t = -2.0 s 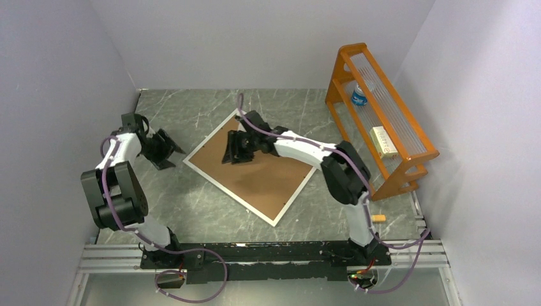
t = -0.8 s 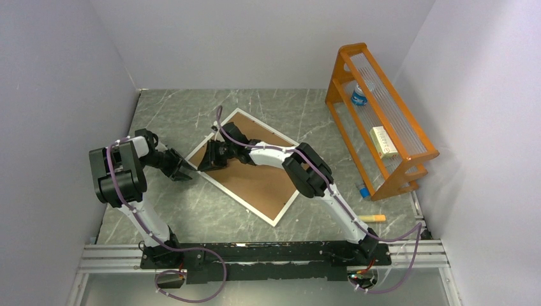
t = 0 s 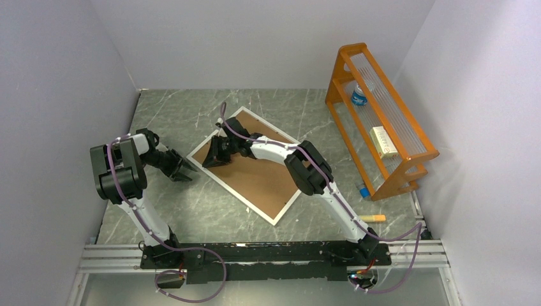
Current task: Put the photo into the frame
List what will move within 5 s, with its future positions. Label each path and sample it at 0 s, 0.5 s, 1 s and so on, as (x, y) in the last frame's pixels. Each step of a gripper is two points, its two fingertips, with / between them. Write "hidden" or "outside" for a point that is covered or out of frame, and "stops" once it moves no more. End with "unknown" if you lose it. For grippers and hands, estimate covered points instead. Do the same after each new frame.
white picture frame with photo: (255, 161) (257, 161) (259, 160) (262, 158) stops
robot's left gripper: (191, 179)/(196, 171) (192, 178)/(199, 164) (197, 173)/(202, 167) (198, 174)/(206, 161) (202, 166)/(210, 155) (202, 164)/(208, 158) (205, 163)/(215, 152) (216, 168)/(221, 162) stops
robot's right gripper: (204, 166)/(206, 166) (207, 165)/(209, 165) (209, 164)/(210, 164) (214, 159)/(215, 159) (215, 158)/(216, 159) (225, 153)/(226, 154) (237, 162)/(239, 162) (229, 178)/(230, 178) (231, 175)/(232, 175) (235, 174)/(235, 174) (251, 174)/(253, 175)

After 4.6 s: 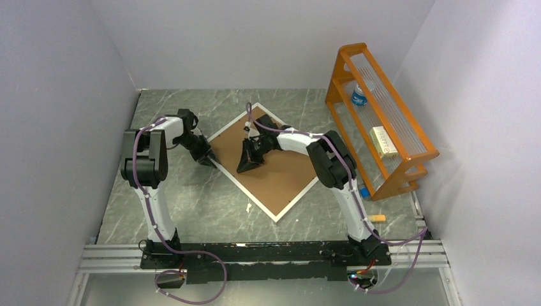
robot's right gripper: (239, 172)/(239, 172) (251, 180)/(252, 180) (246, 197)/(247, 197) (251, 192)/(251, 193) (254, 189)/(255, 189) (252, 185)/(253, 185) (250, 191)/(251, 191) (250, 190)/(250, 190) (249, 189)/(249, 189) (250, 192)/(250, 192) (253, 194)/(253, 194)

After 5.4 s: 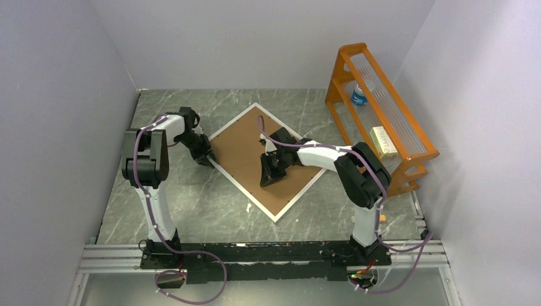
white picture frame with photo: (264, 157) (264, 157) (264, 157) (264, 157) (264, 158) (262, 155) (261, 151) (259, 149) (257, 148) (250, 146) (239, 148)
robot's left gripper: (213, 167)/(218, 164) (188, 165)/(199, 157) (188, 173)/(199, 161) (197, 178)/(208, 162) (207, 175)/(215, 158) (223, 166)/(226, 158) (223, 153)/(224, 150) (218, 146)/(220, 142) (217, 142)/(218, 139) (199, 122)/(208, 106) (159, 103)/(175, 88)
robot's right gripper: (260, 186)/(262, 186) (237, 187)/(247, 180) (239, 190)/(244, 186) (242, 188)/(242, 187) (242, 187)/(242, 187) (240, 185)/(241, 185) (234, 182)/(248, 170) (236, 170)/(244, 160) (246, 170)/(249, 164) (239, 156)/(242, 152) (232, 151)/(235, 147)

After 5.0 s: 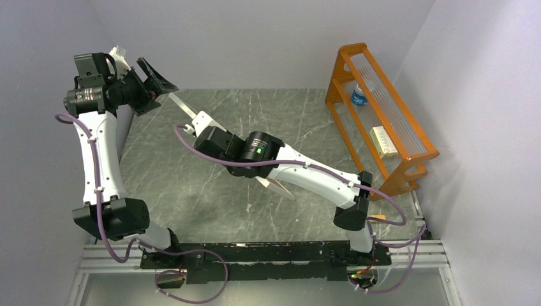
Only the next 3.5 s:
white picture frame with photo: (238, 148) (247, 142) (257, 141) (255, 148) (253, 156) stops
robot's left gripper: (160, 103)/(176, 87) (161, 113)/(177, 98) (177, 148)/(190, 132) (192, 159)/(200, 142) (185, 156)/(196, 140) (163, 132)/(182, 121) (135, 136)/(161, 125) (122, 149)/(151, 137)
robot's right gripper: (232, 151)/(235, 147) (242, 125)/(247, 123) (275, 129)/(279, 130) (276, 152)/(287, 158) (284, 149)/(301, 154) (312, 120)/(335, 127) (377, 132)/(403, 149) (372, 149)/(398, 166)

